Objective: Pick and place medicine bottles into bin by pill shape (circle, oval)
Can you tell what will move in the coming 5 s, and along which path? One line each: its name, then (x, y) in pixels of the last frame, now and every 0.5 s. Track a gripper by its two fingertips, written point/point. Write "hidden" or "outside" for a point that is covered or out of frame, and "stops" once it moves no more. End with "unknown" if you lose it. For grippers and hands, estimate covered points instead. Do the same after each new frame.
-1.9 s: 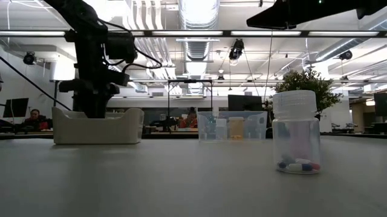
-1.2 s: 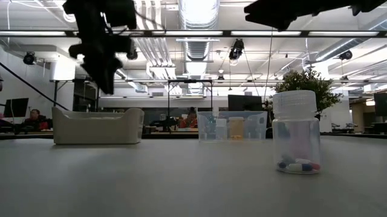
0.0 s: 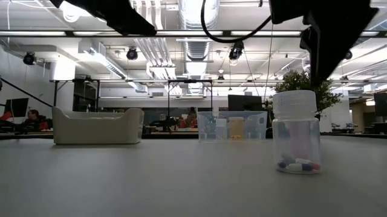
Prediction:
pink translucent pill vial: (301, 136) (301, 136) (301, 136) (299, 134) (266, 109) (211, 69) (168, 61) (147, 105) (141, 126) (143, 130) (143, 131)
robot's left gripper: (154, 33)/(152, 30) (155, 28)/(152, 24) (157, 22)/(154, 18) (156, 22)/(154, 18) (158, 30)/(155, 24) (165, 61)/(161, 56) (151, 45)/(147, 39) (134, 19)/(130, 12) stops
robot's right gripper: (320, 79)/(315, 85) (341, 100)/(326, 102) (304, 114)/(293, 115) (302, 115)/(296, 115) (256, 87)/(254, 88) (196, 32)/(197, 35) (172, 47)/(174, 51) (145, 98)/(148, 98) (139, 113)/(143, 114) (141, 115)/(145, 116) (147, 106)/(152, 107)

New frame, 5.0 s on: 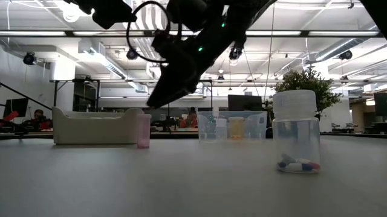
pink translucent pill vial: (143, 131) (143, 131) (143, 131) (143, 131) (143, 131) (143, 131) (143, 131) (143, 131) (143, 131) (140, 120) (133, 101)
robot's left gripper: (135, 19)/(131, 13) (135, 21)/(131, 14) (153, 48)/(151, 43) (148, 92)/(147, 89) (139, 109)/(136, 109) (142, 102)/(140, 100) (147, 104)/(144, 102) (147, 112)/(145, 111) (146, 117)/(144, 118) (145, 118)/(144, 119) (147, 108)/(147, 108)
robot's right gripper: (147, 106)/(152, 107) (207, 81)/(205, 85) (231, 39)/(227, 47) (245, 26)/(238, 34) (246, 31)/(240, 37) stops

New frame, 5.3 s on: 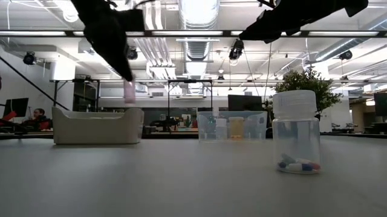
pink translucent pill vial: (129, 90) (96, 96) (83, 106) (83, 120) (84, 125) hidden hidden hidden hidden hidden hidden
robot's left gripper: (134, 82)/(133, 82) (90, 80)/(93, 81) (83, 98)/(87, 99) (83, 109)/(88, 111) (83, 115)/(89, 117) (81, 114)/(89, 117) (75, 103)/(83, 107) (112, 78)/(118, 77) (160, 23)/(161, 11) (165, 17)/(167, 6) (163, 22)/(165, 12)
robot's right gripper: (247, 32)/(240, 38) (246, 32)/(240, 38) (246, 32)/(240, 38) (247, 32)/(240, 38) (247, 32)/(240, 38) (247, 32)/(240, 38) (247, 32)/(240, 38) (255, 21)/(246, 33) outside/(271, 23) (316, 65)/(284, 77) (315, 82)/(282, 95)

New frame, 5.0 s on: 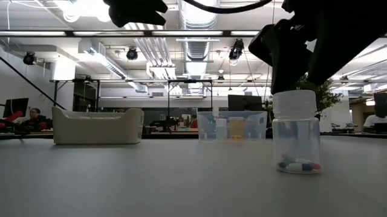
clear bottle with capsules: (296, 132) (295, 129) (295, 126) (265, 102) (229, 72) (218, 90) (215, 107) (214, 119) (214, 126) stops
robot's left gripper: (163, 22)/(165, 12) (164, 22)/(165, 11) (164, 21)/(166, 10) (163, 7)/outside (163, 1)/outside outside (162, 1)/outside stops
robot's right gripper: (315, 82)/(282, 95) (305, 94)/(273, 104) (304, 106)/(282, 113) (259, 62)/(250, 70) (228, 61)/(229, 65) (213, 76)/(215, 77) (213, 103)/(216, 103) (210, 112)/(214, 113) (210, 116)/(215, 117) (211, 112)/(217, 113) (219, 74)/(224, 79)

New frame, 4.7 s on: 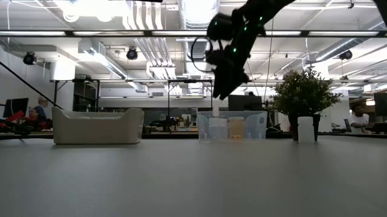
white medicine bottle: (306, 130) (306, 130) (306, 130) (306, 130) (306, 130) (306, 130) (304, 130) (268, 99) (237, 90) (228, 94) (230, 107)
robot's right gripper: (214, 100)/(220, 101) (228, 61)/(232, 68) (277, 77)/(283, 85) (305, 108)/(314, 107) (299, 114)/(308, 112) (299, 126)/(308, 124) (300, 126)/(307, 125) (267, 95)/(273, 98) (227, 73)/(232, 75) (225, 93)/(230, 92) (227, 98)/(232, 98)

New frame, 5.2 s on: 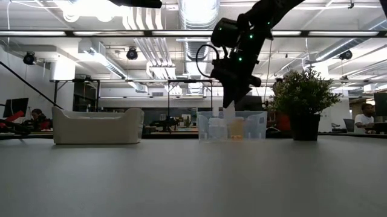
white medicine bottle: (229, 112) (228, 116) (228, 119) (231, 122) (234, 125) (236, 127) stops
robot's left gripper: (159, 6)/(159, 1) (159, 6)/(159, 1) (159, 6)/(159, 1) (159, 6)/(159, 1) (159, 6)/(159, 1) (159, 6)/(159, 1) (159, 6)/(159, 1) (155, 7)/(153, 3) (135, 16)/(130, 11) (117, 18)/(112, 12) (106, 25)/(100, 19)
robot's right gripper: (225, 105)/(230, 105) (226, 110)/(231, 110) (223, 114)/(228, 115) (227, 118)/(233, 118) (232, 123)/(237, 123) (232, 122)/(238, 122) (232, 122)/(239, 122) (224, 83)/(230, 86) (241, 38)/(241, 43) (270, 36)/(267, 41) (284, 37)/(281, 42)

